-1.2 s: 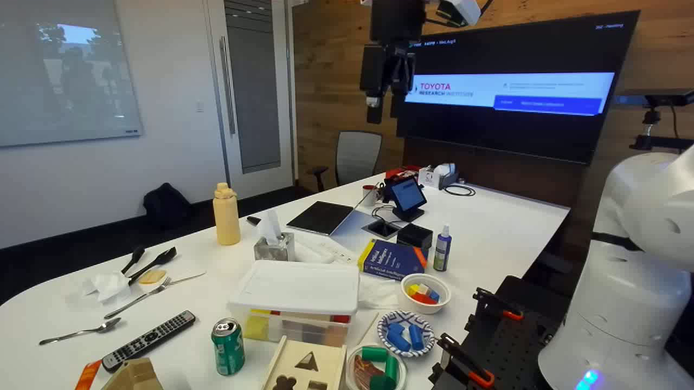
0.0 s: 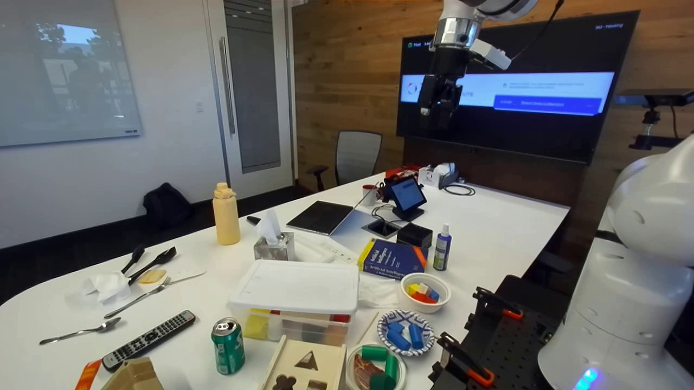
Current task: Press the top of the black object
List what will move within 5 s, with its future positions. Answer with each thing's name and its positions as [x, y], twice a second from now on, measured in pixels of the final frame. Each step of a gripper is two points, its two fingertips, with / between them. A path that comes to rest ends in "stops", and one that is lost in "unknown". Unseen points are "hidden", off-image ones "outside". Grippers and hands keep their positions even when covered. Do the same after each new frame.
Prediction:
gripper: [440, 127]/[423, 126] [441, 151]/[427, 153] [435, 175]/[422, 178] [440, 193]/[428, 197] [436, 205]/[424, 209] [432, 213]/[421, 217] [429, 219]/[419, 223] [424, 227]/[418, 230] [417, 231]/[416, 232] stops

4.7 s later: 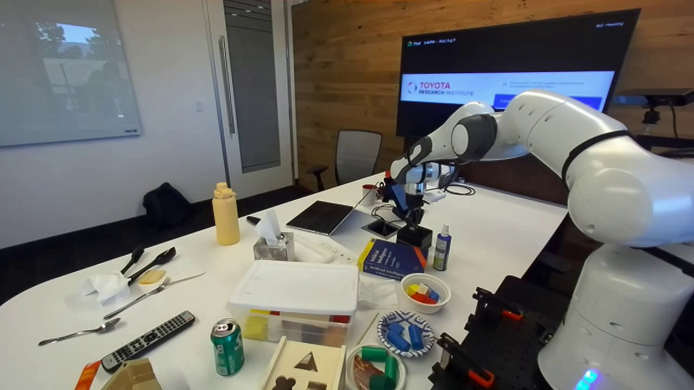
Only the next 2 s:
gripper: [414, 235]/[414, 235] [413, 235]/[413, 235] [413, 235]/[413, 236] [410, 227]/[409, 227] [406, 215]/[400, 218]

